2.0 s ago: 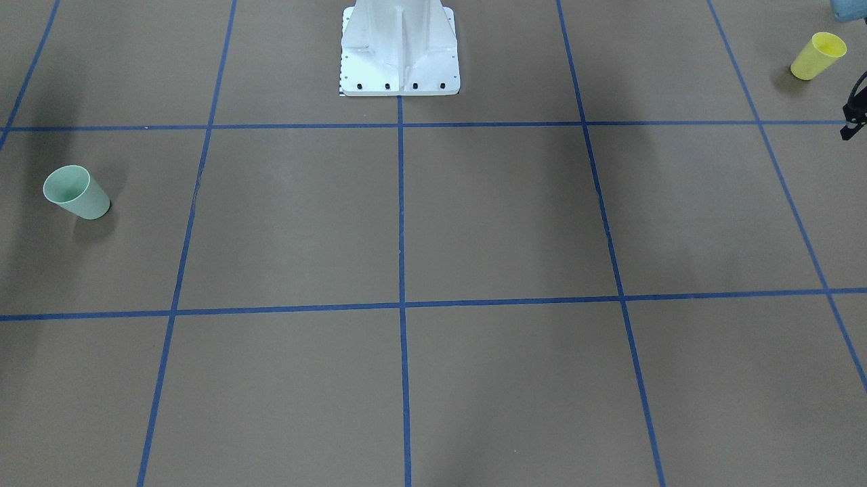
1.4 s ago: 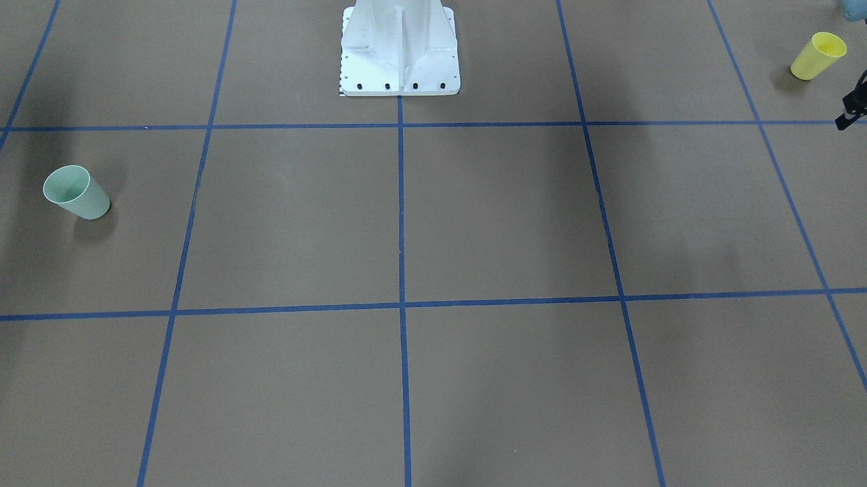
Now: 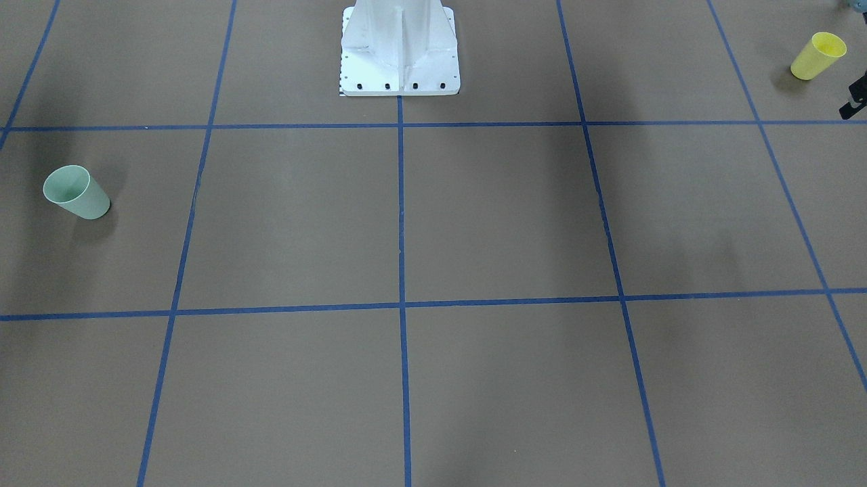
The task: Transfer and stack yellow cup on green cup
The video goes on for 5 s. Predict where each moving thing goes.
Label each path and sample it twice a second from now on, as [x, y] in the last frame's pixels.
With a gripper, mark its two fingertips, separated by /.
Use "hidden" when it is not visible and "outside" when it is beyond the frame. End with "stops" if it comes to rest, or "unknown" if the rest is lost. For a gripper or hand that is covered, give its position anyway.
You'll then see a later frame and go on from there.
robot's left gripper: outside/[842, 116] outside/[841, 115] outside/[842, 123] [821, 126]/[805, 156] [791, 125]/[783, 161] [795, 89]/[804, 125] [797, 65]/[817, 97] [797, 67]/[817, 98] [798, 62]/[820, 92] [794, 56]/[817, 83] [791, 53]/[815, 81]

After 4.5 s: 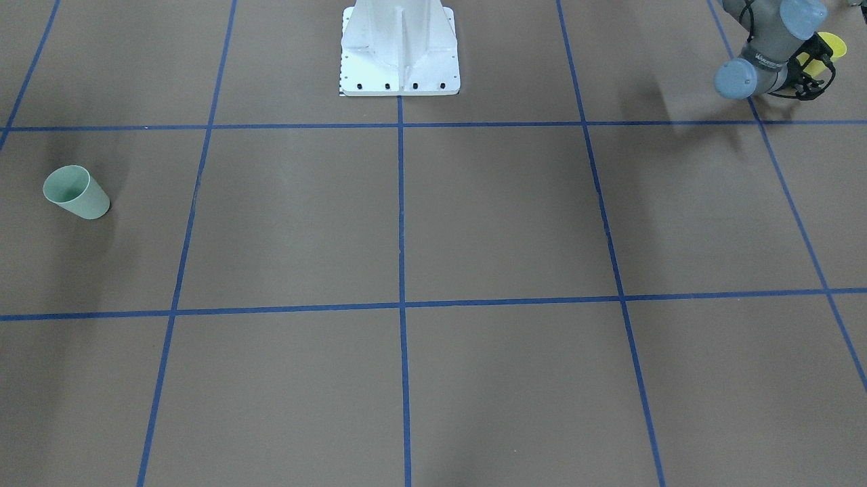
yellow cup: [818, 55] [819, 56] [820, 56] [828, 54] [848, 46] hidden hidden hidden hidden hidden [851, 146]
robot's left gripper: [794, 56]/[817, 83] [791, 53]/[815, 81] [801, 52]/[824, 79] [814, 50]/[832, 69] outside outside outside outside [863, 20]/outside [862, 70]/[862, 101] [862, 138]/[848, 170]
robot's right gripper: outside outside outside outside outside [9, 189]/outside [18, 196]/outside stops

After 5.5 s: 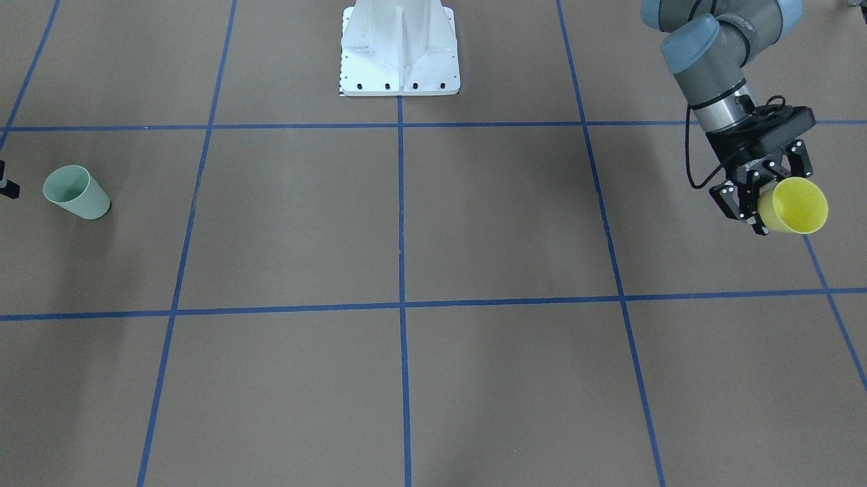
yellow cup: [793, 207] [648, 212] [526, 208] [441, 190] [386, 185] [366, 195] [358, 194] [359, 183] [359, 173] [355, 170] [351, 168]
robot's left gripper: [802, 211]/[767, 232] [694, 259]/[648, 261] [511, 224]/[475, 210] [419, 209]/[392, 184] [374, 224]/[351, 196] [360, 233]/[340, 203] [375, 227]/[357, 197] [370, 217]/[353, 188] [363, 204]/[346, 174] [358, 199]/[342, 169] [356, 199]/[340, 169]
robot's right gripper: [22, 198]/outside [22, 198]/outside [29, 200]/outside [51, 191]/[2, 215] [115, 184]/[69, 212] [233, 164]/[186, 190] [307, 154]/[258, 176] [338, 162]/[287, 181] [347, 175]/[300, 193] [350, 183]/[304, 203] [346, 176]/[306, 198]

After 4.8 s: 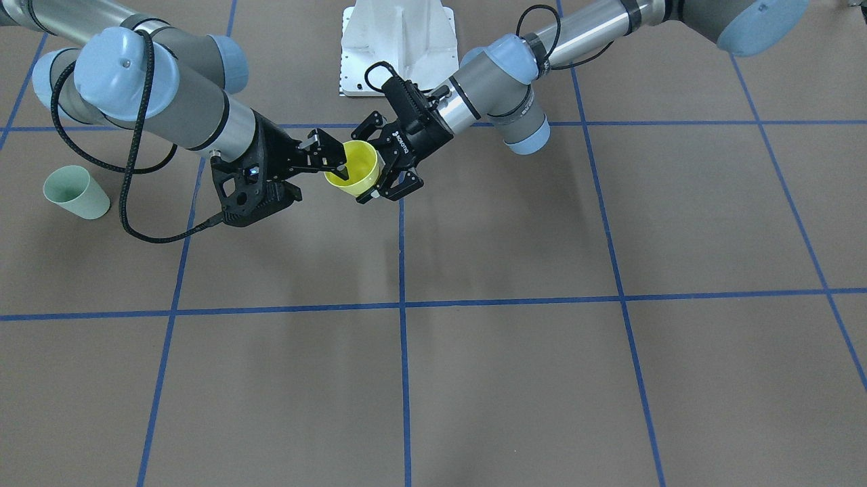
yellow cup: [354, 169] [348, 166] [340, 164] [333, 164] [328, 166] [305, 170] [224, 181] [129, 186] [91, 179] [68, 173] [45, 167]
robot's left gripper: [358, 199]/[342, 169] [353, 198]/[337, 168] [345, 194]/[330, 164] [338, 195]/[322, 164] [338, 196]/[322, 165] [341, 197]/[317, 155] [340, 192]/[316, 151] [348, 200]/[321, 159] [356, 210]/[325, 171] stops
robot's right gripper: [348, 179]/[305, 200] [346, 174]/[307, 197] [337, 180]/[314, 194] [327, 183]/[319, 188] [318, 185]/[315, 186] [303, 182]/[301, 183] [215, 195]/[213, 195] [94, 187]/[92, 187] [32, 167]/[30, 167] [28, 169]/[26, 169] [37, 169]/[35, 169]

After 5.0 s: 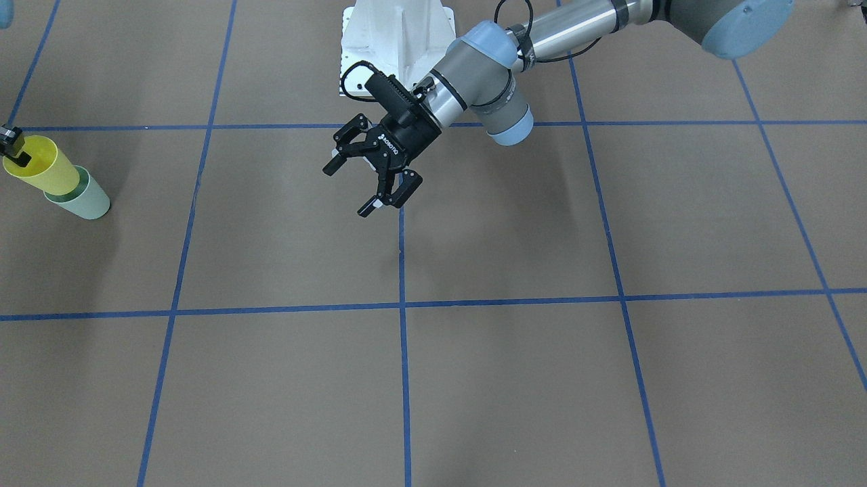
yellow cup: [43, 166] [53, 174] [62, 181] [69, 187] stops
robot's left gripper: [359, 213]/[328, 174] [359, 213]/[328, 174] [358, 212]/[327, 174] [375, 226]/[339, 189] [556, 312]/[508, 286] [747, 340]/[689, 324] outside/[851, 287] outside outside outside outside
robot's right gripper: [37, 169]/[35, 169] [46, 173]/[44, 173] [53, 175]/[36, 172] [58, 175]/[14, 166] [37, 185]/outside [26, 207]/outside [18, 208]/outside [5, 206]/outside outside outside outside

